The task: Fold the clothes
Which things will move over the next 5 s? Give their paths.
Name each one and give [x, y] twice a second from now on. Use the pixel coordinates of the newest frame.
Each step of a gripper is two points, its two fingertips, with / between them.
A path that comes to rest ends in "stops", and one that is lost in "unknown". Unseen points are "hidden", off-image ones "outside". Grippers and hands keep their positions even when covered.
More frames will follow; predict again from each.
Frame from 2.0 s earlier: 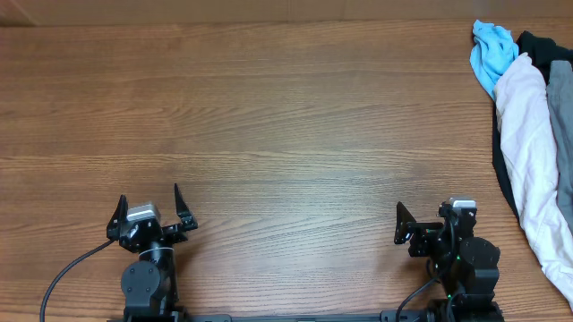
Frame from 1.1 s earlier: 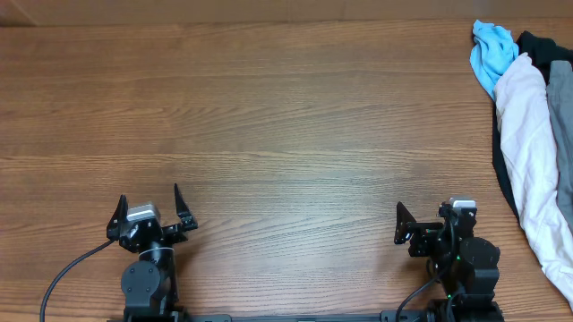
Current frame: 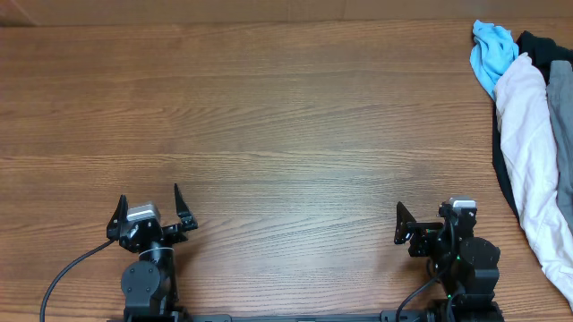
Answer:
robot's right gripper: [398, 206]/[441, 205] [398, 206]/[441, 205] [398, 204]/[441, 204] [393, 200]/[433, 197] [406, 190]/[452, 173] [452, 126]/[509, 118] [483, 11]/[549, 24] [560, 10]/outside outside [556, 71]/outside [545, 76]/[569, 83]

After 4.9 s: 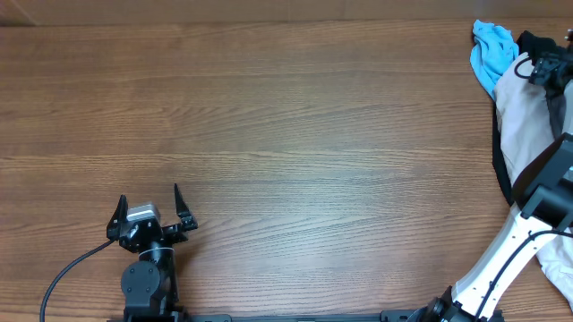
gray shorts: [564, 134] [564, 134] [569, 121] [487, 104] [388, 102] [318, 114] [335, 105] [405, 86] [439, 105] [344, 126] [325, 131]
robot's right gripper: [544, 74]/outside [557, 82]/[558, 82] outside outside [338, 27]/[338, 27] [321, 60]/[322, 60] [344, 38]/[345, 38] outside outside [235, 125]/[241, 122] [258, 127]/[279, 119]

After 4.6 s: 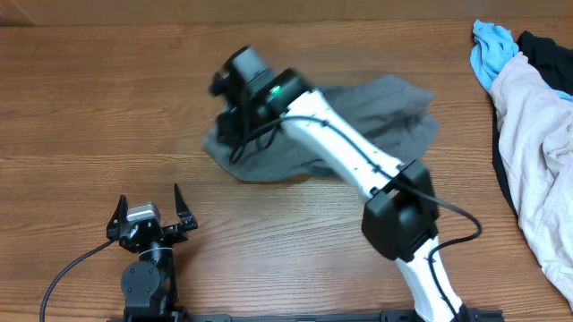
robot's left gripper: [126, 197]/[175, 186] [126, 197]/[175, 186] [129, 192]/[179, 183] [160, 170]/[210, 179] [179, 79]/[226, 86] [223, 74]/[253, 75] [245, 93]/[272, 96] [242, 80]/[263, 83] [245, 91]/[259, 93] [254, 76]/[255, 76] [253, 55]/[255, 55]
robot's right gripper: [218, 141]/[229, 135] [279, 116]/[305, 108] [376, 86]/[409, 88] [432, 76]/[466, 89] [431, 76]/[466, 89] [430, 75]/[466, 88] [428, 79]/[463, 92] [428, 77]/[463, 91] [427, 76]/[464, 90] [427, 87]/[462, 100] [414, 81]/[450, 92]

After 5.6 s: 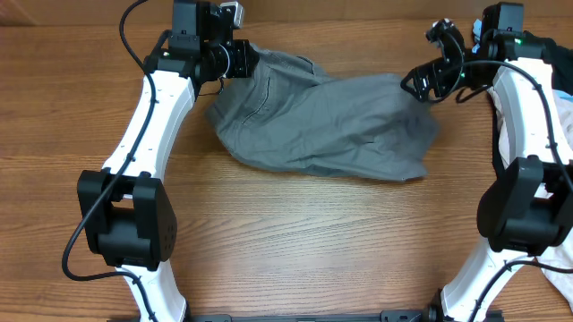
gray shorts: [322, 120] [322, 120] [322, 119] [325, 119] [334, 126] [327, 137] [319, 158] [316, 171] stops
robot's left gripper: [252, 56]/[255, 56] [252, 56]/[256, 56] [254, 53]/[254, 53] [235, 53]/[236, 53] [230, 96]/[230, 96] [222, 128]/[222, 128] [213, 175]/[216, 174] [197, 212]/[218, 209] [201, 158]/[225, 155] [204, 168]/[232, 165] [227, 112]/[247, 110]
robot's right gripper: [402, 85]/[433, 69] [392, 89]/[414, 76] [400, 93]/[400, 93] [410, 88]/[410, 88] [420, 93]/[421, 93] [416, 145]/[416, 145] [396, 218]/[396, 218] [382, 239]/[398, 250] [383, 205]/[405, 220] [387, 170]/[411, 182] [390, 154]/[427, 171]

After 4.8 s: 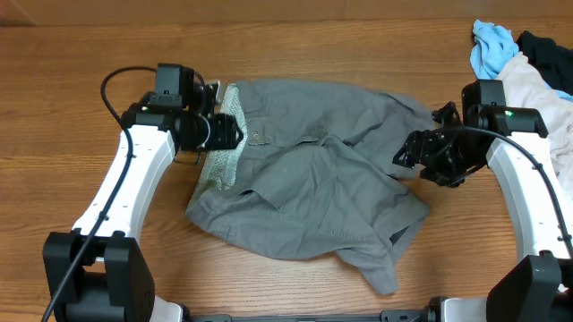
gray shorts: [314, 174] [314, 174] [314, 174] [314, 174] [314, 174] [314, 174] [313, 173] [306, 165] [289, 155] stops
robot's left gripper: [221, 137]/[241, 135] [235, 105]/[253, 102] [229, 100]/[246, 97] [231, 99]/[248, 97] [242, 91]/[257, 88] [245, 99]/[250, 98] [252, 85]/[252, 85] [229, 55]/[229, 55] [191, 69]/[195, 68] [181, 74]/[207, 66] [220, 83]/[222, 83]

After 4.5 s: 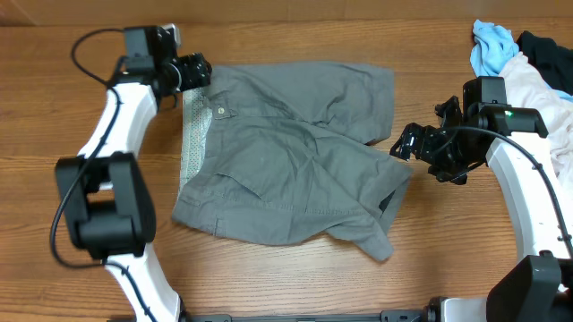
robot's left gripper: [181, 74]/[207, 66] [220, 83]/[222, 83] [207, 88]/[216, 87] [198, 83]/[218, 80] [207, 135]/[226, 131] [214, 141]/[226, 136] [220, 144]/[221, 143] [202, 143]/[204, 142] [190, 183]/[207, 175] [174, 198]/[197, 190] [197, 206]/[198, 206]

